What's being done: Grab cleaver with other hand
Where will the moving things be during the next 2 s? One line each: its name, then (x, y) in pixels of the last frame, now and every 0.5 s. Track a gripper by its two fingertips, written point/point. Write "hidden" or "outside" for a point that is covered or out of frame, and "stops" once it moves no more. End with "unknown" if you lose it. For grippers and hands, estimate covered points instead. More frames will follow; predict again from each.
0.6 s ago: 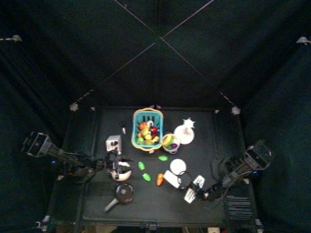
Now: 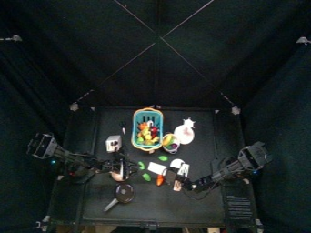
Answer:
robot's left gripper: (140, 164)/(141, 172) (145, 164)/(145, 171) (146, 164)/(147, 170) (146, 166)/(147, 168) (146, 167)/(147, 170)
robot's right gripper: (170, 173)/(172, 168) (165, 172)/(167, 167) (165, 172)/(166, 168) (164, 174)/(166, 168) (161, 181)/(163, 170)

